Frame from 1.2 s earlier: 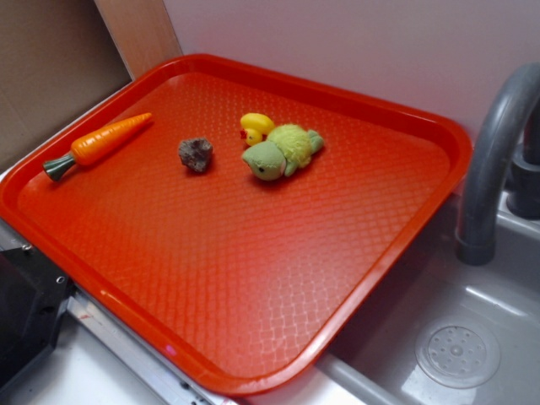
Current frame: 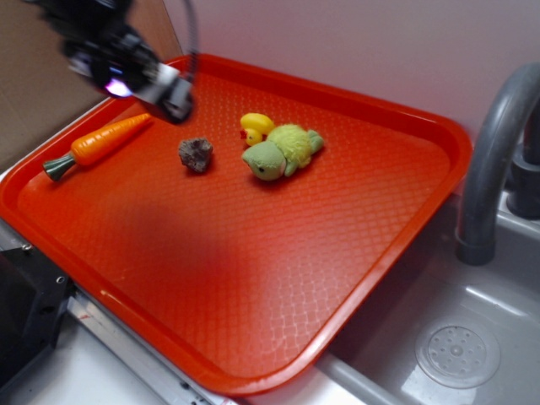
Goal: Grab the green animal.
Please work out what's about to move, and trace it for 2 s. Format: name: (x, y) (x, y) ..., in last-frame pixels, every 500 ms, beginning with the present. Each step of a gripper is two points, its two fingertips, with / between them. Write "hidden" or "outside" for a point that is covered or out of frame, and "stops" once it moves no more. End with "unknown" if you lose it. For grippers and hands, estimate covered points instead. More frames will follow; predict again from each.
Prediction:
green plush turtle: (283, 152) (292, 150) (302, 149) (281, 141) (256, 132)
robot's right gripper: (155, 79)/(201, 98) (270, 128)/(312, 154) (307, 147)/(347, 174) (301, 149)/(336, 170) (198, 84)/(232, 109)

